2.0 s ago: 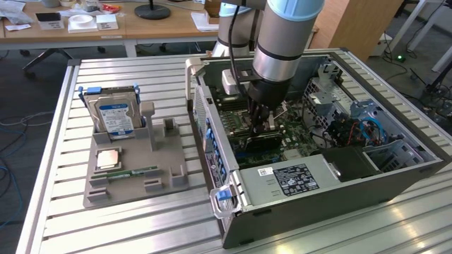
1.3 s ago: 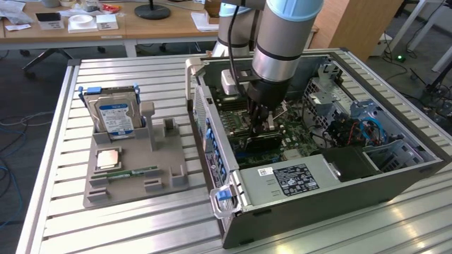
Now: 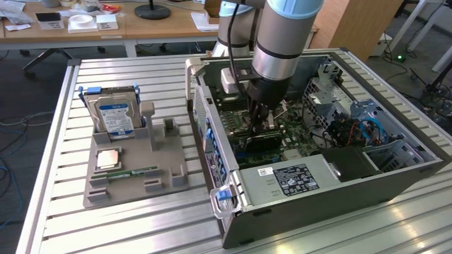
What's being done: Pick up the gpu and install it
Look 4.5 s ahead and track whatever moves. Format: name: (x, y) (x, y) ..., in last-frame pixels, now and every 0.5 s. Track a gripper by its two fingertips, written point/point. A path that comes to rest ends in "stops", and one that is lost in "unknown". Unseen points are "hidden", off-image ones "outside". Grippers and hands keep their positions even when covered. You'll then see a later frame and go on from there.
gripper: (254, 134)/(254, 134) (255, 129)/(255, 130) (256, 124)/(256, 124) (257, 121)/(257, 121) (257, 121)/(258, 121) (261, 120)/(261, 120) stops

